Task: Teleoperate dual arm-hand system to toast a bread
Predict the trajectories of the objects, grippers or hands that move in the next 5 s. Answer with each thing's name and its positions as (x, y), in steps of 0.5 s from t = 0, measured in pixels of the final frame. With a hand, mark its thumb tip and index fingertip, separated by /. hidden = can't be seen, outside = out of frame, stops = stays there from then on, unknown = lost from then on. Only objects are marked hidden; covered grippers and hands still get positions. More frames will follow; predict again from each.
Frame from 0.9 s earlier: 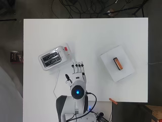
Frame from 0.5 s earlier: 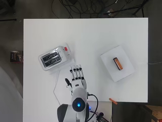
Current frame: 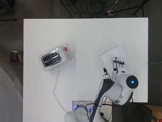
slice of bread: (118, 64) (118, 64) (118, 64) (118, 64) (118, 64) (118, 64) (98, 61) (74, 58) (50, 54) (48, 53) (49, 55)
five-fingered robot hand: (104, 68)/(114, 58) (115, 71)/(126, 64) (118, 69)/(129, 63) (118, 67)/(125, 63) (118, 67)/(123, 64) (118, 67)/(122, 65) (100, 64)/(102, 61) (76, 59)/(77, 56) (53, 55)/(52, 51) (51, 53)/(50, 50) (54, 55)/(54, 50)

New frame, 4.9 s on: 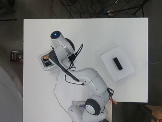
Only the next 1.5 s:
five-fingered robot hand: (53, 55)/(51, 52) (60, 55)/(64, 41) (62, 53)/(66, 42) (64, 52)/(68, 42)

